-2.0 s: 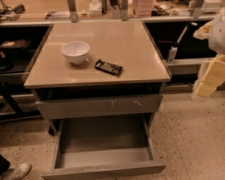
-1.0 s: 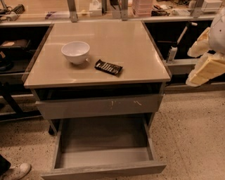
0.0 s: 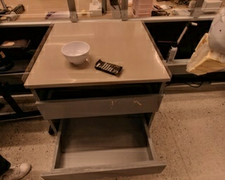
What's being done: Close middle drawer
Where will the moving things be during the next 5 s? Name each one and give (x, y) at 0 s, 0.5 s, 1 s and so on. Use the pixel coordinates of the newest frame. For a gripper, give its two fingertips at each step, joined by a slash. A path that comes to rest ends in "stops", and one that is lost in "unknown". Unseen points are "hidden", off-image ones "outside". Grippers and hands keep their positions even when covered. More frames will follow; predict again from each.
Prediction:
robot gripper: (189, 71)/(188, 68) (188, 78)/(187, 75) (186, 99)/(186, 96) (180, 130)/(181, 126) (179, 142)/(179, 139) (169, 154)/(170, 150) (159, 169)/(160, 166) (156, 179)/(157, 176) (153, 179)/(154, 178) (150, 179)/(151, 179) (146, 179)/(147, 178)

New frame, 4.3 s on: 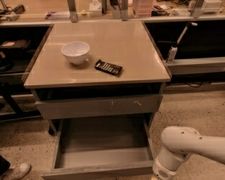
gray wooden drawer: (104, 145) (104, 145) (104, 145) (104, 145) (104, 143) (103, 141) (103, 140) (103, 139) (103, 139) (103, 139) (103, 137)
robot gripper: (151, 179)/(152, 179) (147, 179)/(148, 179) (144, 179)/(145, 177) (141, 179)/(142, 176) (140, 176)/(141, 173) (139, 175)/(140, 171) (138, 172)/(139, 169) (138, 169)/(139, 167) (138, 169)/(139, 167) (136, 174)/(140, 162) (135, 176)/(141, 160)

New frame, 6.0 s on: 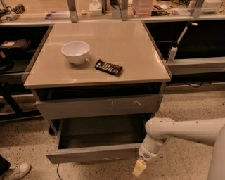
gray wooden drawer: (103, 130) (103, 130) (103, 130) (103, 130) (103, 129) (103, 128) (103, 128) (103, 127) (102, 123) (102, 121) (102, 121)
robot gripper: (135, 175)/(141, 160) (135, 170)/(139, 159) (134, 164)/(136, 158) (133, 159)/(134, 156) (133, 155)/(134, 152) (132, 153)/(133, 150) (132, 153)/(133, 150) (131, 155)/(134, 148) (127, 160)/(135, 142) (126, 163)/(136, 139) (129, 158)/(135, 144)

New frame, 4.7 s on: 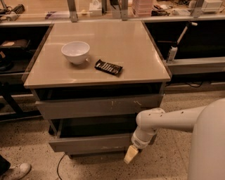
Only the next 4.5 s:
robot gripper: (126, 162)/(136, 140) (130, 157)/(134, 146) (132, 153)/(133, 150) (131, 149)/(132, 146) (129, 145)/(130, 142) (128, 143)/(129, 140) (127, 140)/(128, 138) (127, 140)/(128, 138) (125, 143)/(129, 136) (124, 146)/(129, 133)

